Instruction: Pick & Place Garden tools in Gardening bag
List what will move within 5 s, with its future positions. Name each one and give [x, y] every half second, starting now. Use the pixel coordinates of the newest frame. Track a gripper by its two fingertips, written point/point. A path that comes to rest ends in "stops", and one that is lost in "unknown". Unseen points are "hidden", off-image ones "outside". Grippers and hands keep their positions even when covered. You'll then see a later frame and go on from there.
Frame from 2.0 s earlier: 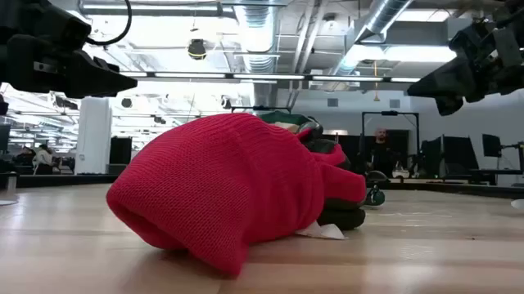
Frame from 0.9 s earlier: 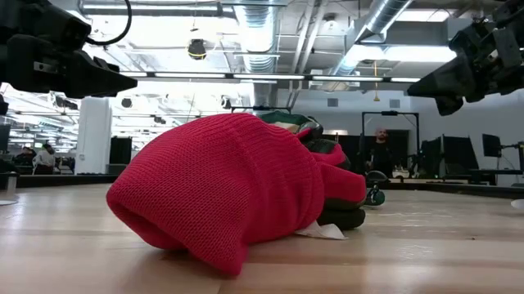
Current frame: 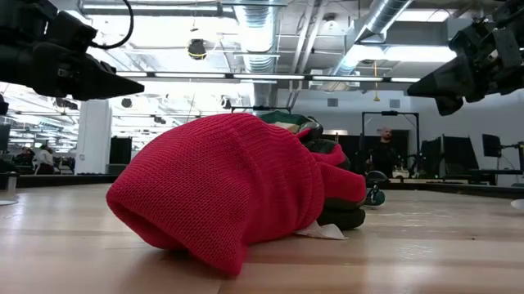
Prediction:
left gripper: [144, 89]/[142, 87] [145, 87]/[144, 84] [142, 50]/[139, 49] [138, 21]/[136, 20] outside outside [139, 10]/[141, 3] outside outside [234, 36]/[231, 34] [208, 109]/[205, 106]

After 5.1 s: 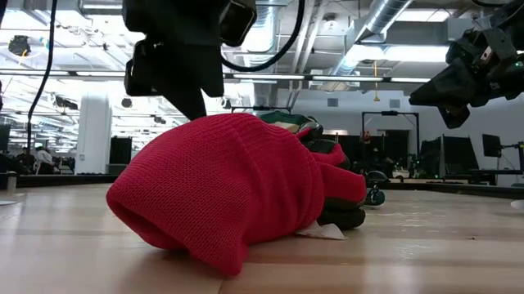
red and black gardening gloves: [236, 189] [236, 189] [236, 189] [236, 189] [236, 189] [236, 189] [231, 195] [241, 150] [255, 91] [260, 90] [265, 88]
left gripper: [202, 123]/[200, 121] [305, 15]/[306, 2] outside outside [312, 38]/[306, 7] [253, 116]/[308, 77] [220, 155]/[291, 149] [225, 130]/[287, 137] [239, 91]/[287, 105] [247, 90]/[281, 99] [254, 89]/[275, 93]

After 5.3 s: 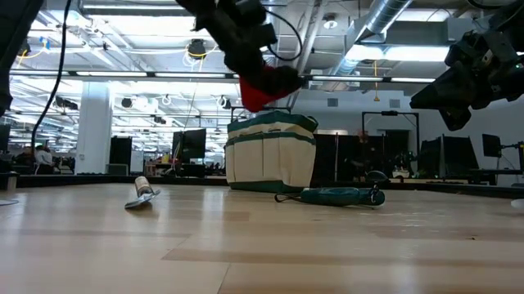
red and black gardening gloves: [268, 87] [267, 95] [267, 103] [266, 110] [266, 110] hidden hidden hidden hidden hidden hidden
left gripper: [259, 88]/[272, 90] [258, 97]/[271, 97] [257, 106]/[270, 105] [256, 113]/[270, 111] [255, 108]/[270, 104] [261, 85]/[266, 83] [225, 54]/[229, 52] [171, 71]/[182, 77] [148, 110]/[169, 120] [141, 147]/[172, 153] [142, 151]/[172, 156]

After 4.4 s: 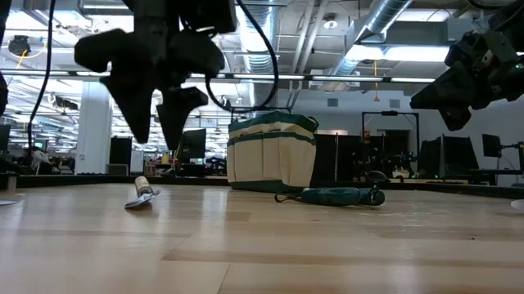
wooden-handled trowel: [142, 194] [142, 194] [142, 194] [142, 194] [142, 194] [142, 194] [142, 194] [142, 194] [133, 193] [129, 187] [165, 153]
left gripper: [142, 144]/[173, 150] [138, 158]/[169, 163] [160, 121]/[183, 128] [164, 108]/[189, 112] [156, 111]/[189, 107] [145, 122]/[185, 117] [129, 147]/[175, 146] [116, 174]/[164, 174] [118, 194]/[154, 193] [137, 188]/[155, 188] [169, 149]/[184, 145]

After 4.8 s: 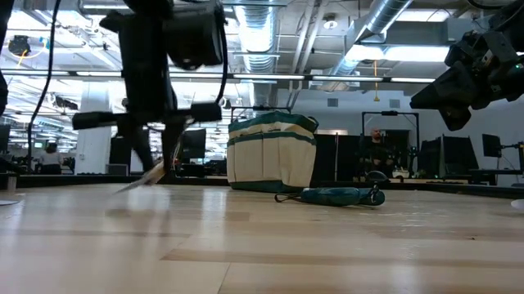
wooden-handled trowel: [145, 177] [195, 116] [237, 70] [244, 87] [247, 97] [249, 105] [252, 114] [255, 122] [257, 125] [249, 127] [249, 127]
left gripper: [151, 177]/[168, 174] [196, 107]/[209, 102] [233, 53]/[243, 48] [240, 64]/[249, 61] [243, 74]/[253, 71] [246, 83]/[255, 80] [248, 91]/[258, 88] [250, 100]/[260, 96] [252, 102]/[263, 99] [243, 100]/[266, 97] [236, 75]/[255, 72]

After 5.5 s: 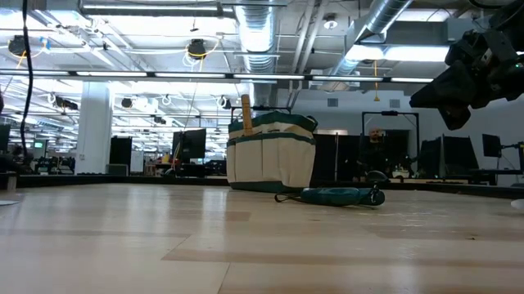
right gripper: [409, 105]/[411, 101] [405, 82]/[407, 78] [405, 74]/[408, 67] [416, 73]/[422, 53] [433, 88]/[435, 46] outside outside outside outside [322, 16]/[336, 1] [318, 32]/[323, 16]

